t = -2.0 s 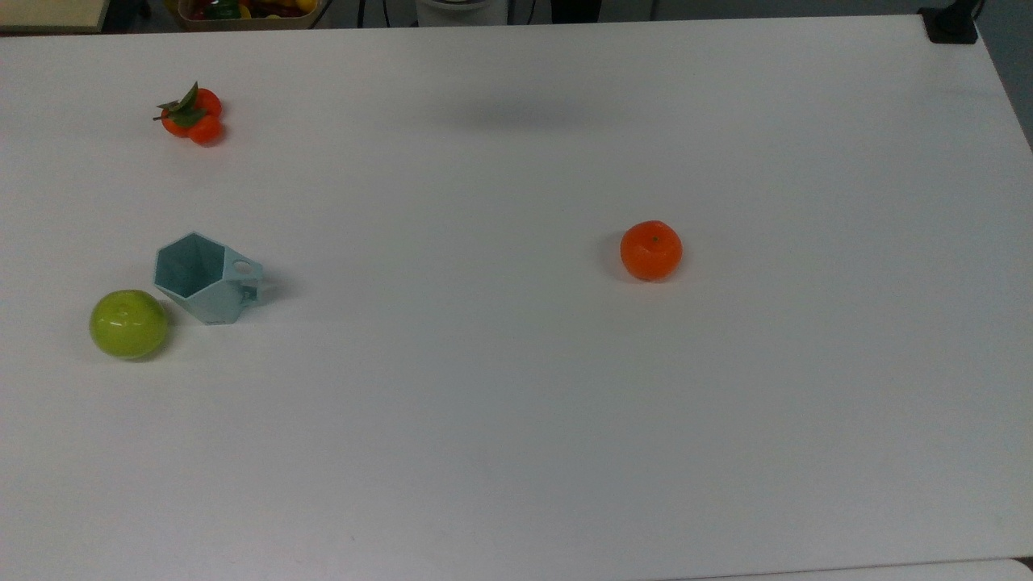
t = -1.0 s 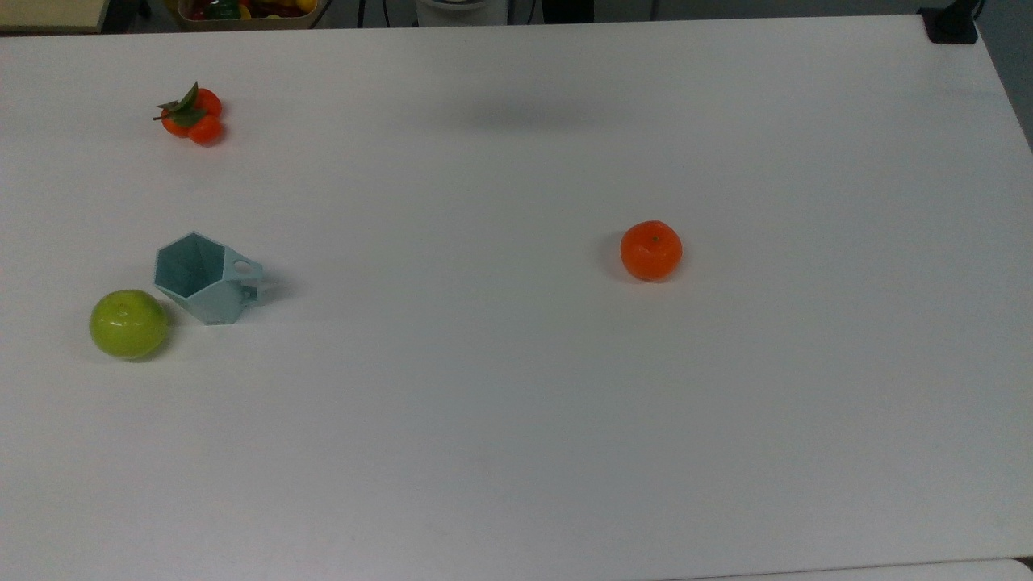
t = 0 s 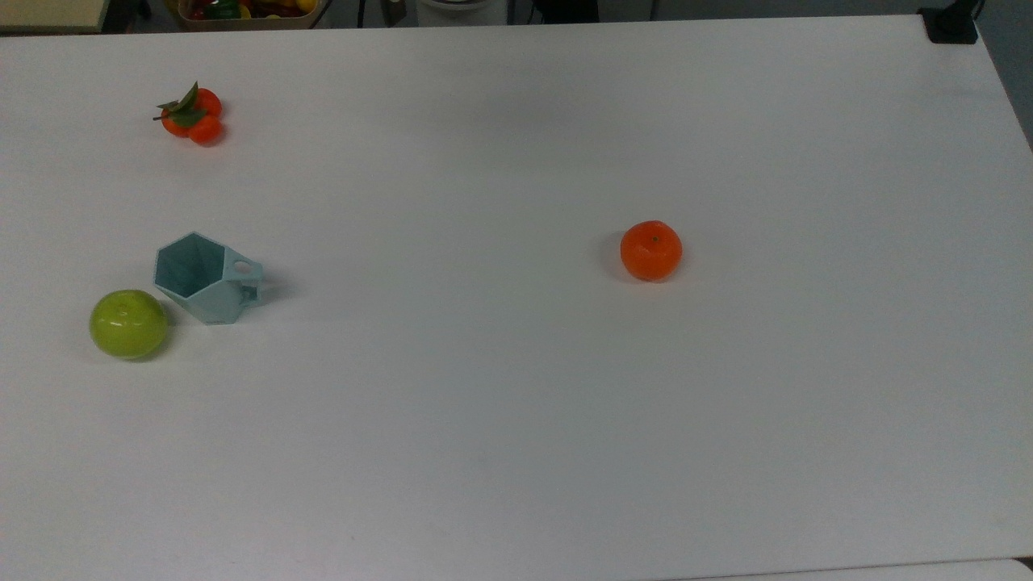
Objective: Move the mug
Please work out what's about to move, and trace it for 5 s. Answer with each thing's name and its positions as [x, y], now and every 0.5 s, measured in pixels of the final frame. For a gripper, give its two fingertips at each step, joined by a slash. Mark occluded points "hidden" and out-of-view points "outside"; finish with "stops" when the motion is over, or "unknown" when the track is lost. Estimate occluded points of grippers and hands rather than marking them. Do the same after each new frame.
gripper: outside/[390, 20] [287, 52]/[329, 95] [279, 120]/[304, 159] [284, 171]/[301, 210] [269, 211]/[278, 251] [259, 231]/[267, 271] [261, 246]/[270, 286] [254, 251]/[263, 290] [246, 254]/[253, 285] stops

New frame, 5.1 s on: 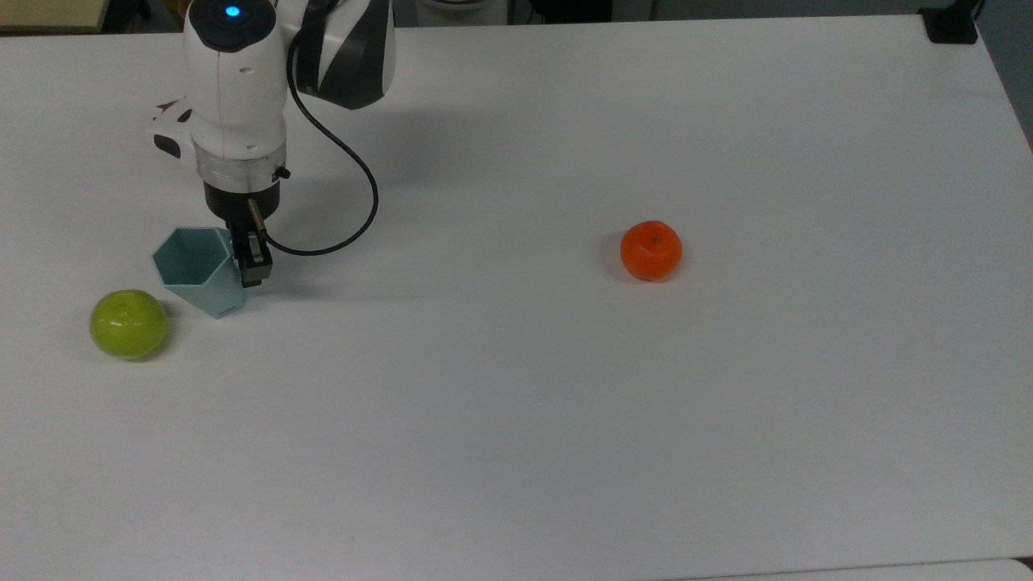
light blue hexagonal mug: [202, 271] [194, 273] [189, 271] [189, 273] [187, 273] [186, 260] [231, 215] [316, 155] [401, 112] [430, 96] [431, 118]
gripper: [245, 259]/[253, 285] [246, 263]/[253, 283] [246, 266]/[251, 280] [246, 266]/[251, 280] [245, 266]/[250, 280] [244, 254]/[250, 268] [284, 204]/[294, 217] [350, 115]/[366, 124] [411, 82]/[429, 85] [422, 65]/[439, 64] [419, 92]/[436, 90]

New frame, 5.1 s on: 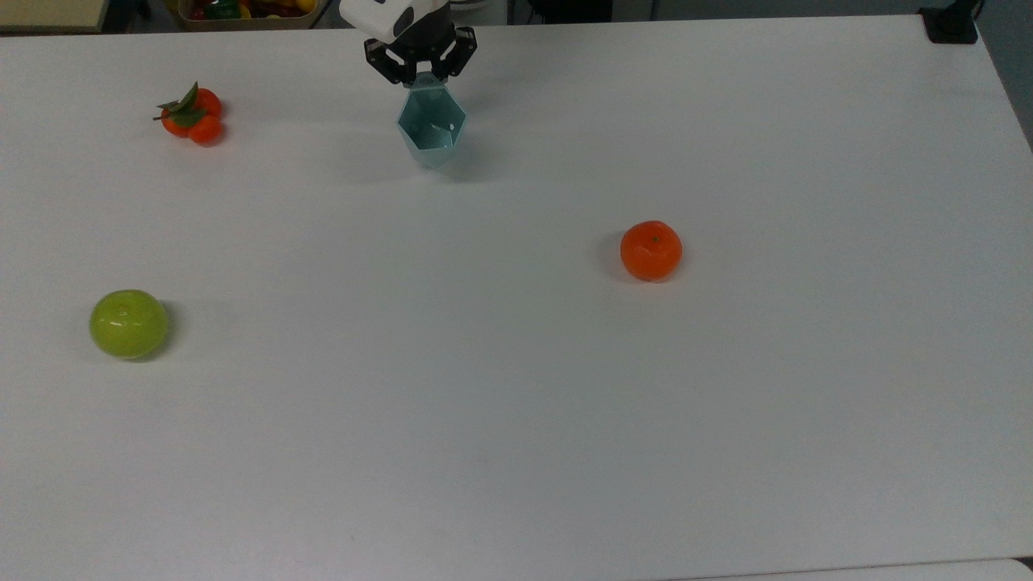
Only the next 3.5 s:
gripper: [419, 96]/[435, 94] [418, 101]/[434, 98] [406, 100]/[434, 96] [386, 87]/[450, 77] [369, 27]/[444, 25] outside outside outside

